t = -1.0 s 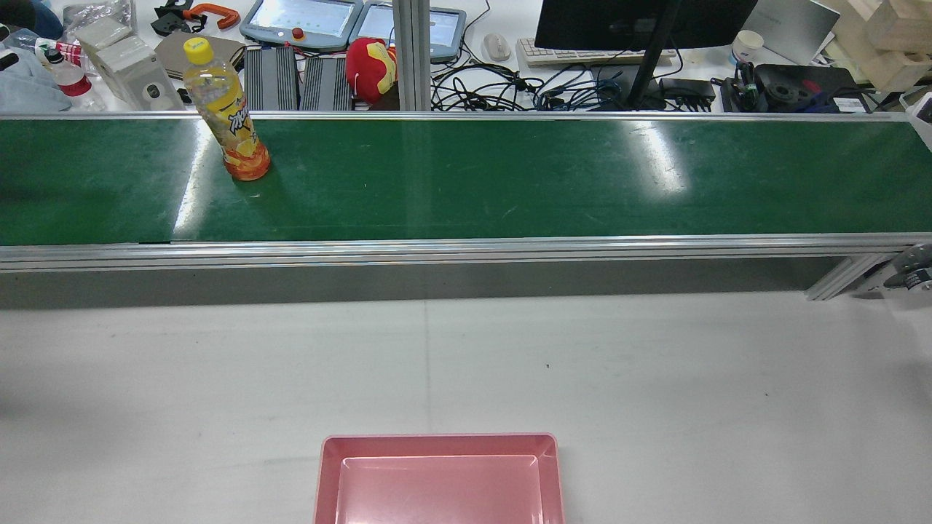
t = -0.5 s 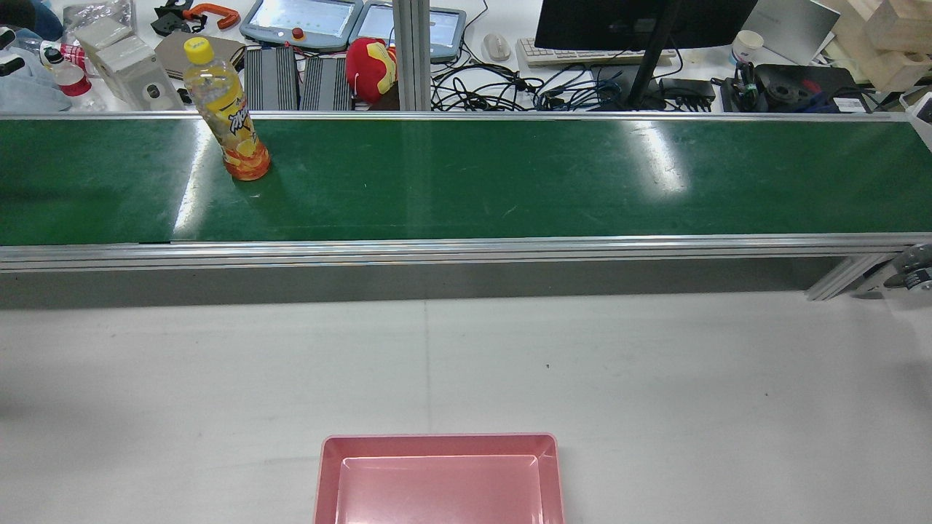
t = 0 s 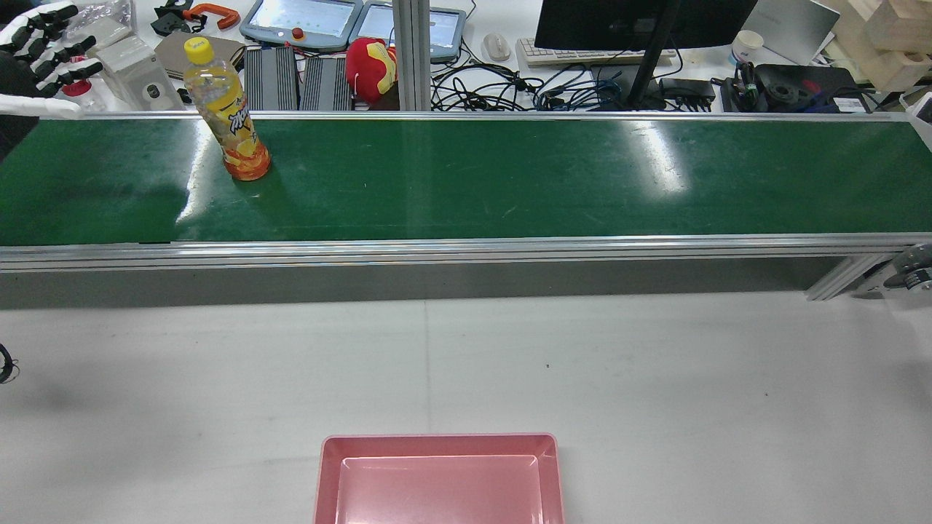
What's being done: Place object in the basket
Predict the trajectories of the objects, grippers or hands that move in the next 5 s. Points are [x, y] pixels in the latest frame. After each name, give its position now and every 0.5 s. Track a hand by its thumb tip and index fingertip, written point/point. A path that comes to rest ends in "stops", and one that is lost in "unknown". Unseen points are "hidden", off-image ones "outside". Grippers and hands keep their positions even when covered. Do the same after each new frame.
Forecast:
yellow-capped drink bottle: [229, 112] [229, 112] [229, 112] [229, 112] [229, 112] [229, 112] [233, 113] [214, 132] [217, 135] [243, 148] [317, 285]
five-fingered robot hand: [79, 109]/[76, 10] [140, 137]/[130, 45] [165, 125]/[153, 36] [191, 113]/[176, 26] [217, 118]/[204, 33] [244, 123]/[233, 42] [266, 105]/[254, 44] [255, 85]/[259, 60] [256, 84]/[263, 65] [291, 91]/[312, 74] [381, 234]/[414, 212]

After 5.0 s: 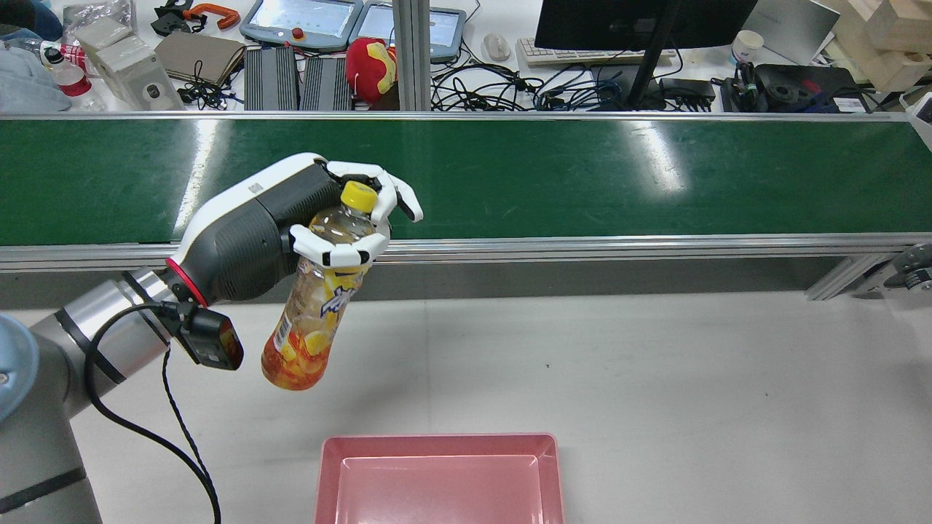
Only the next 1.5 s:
yellow-capped drink bottle: [320, 291] [376, 427] [395, 494] [374, 521]
five-fingered robot hand: [384, 240]/[418, 218] [454, 392]/[483, 363] [480, 481]/[502, 416] [482, 523]/[492, 384]

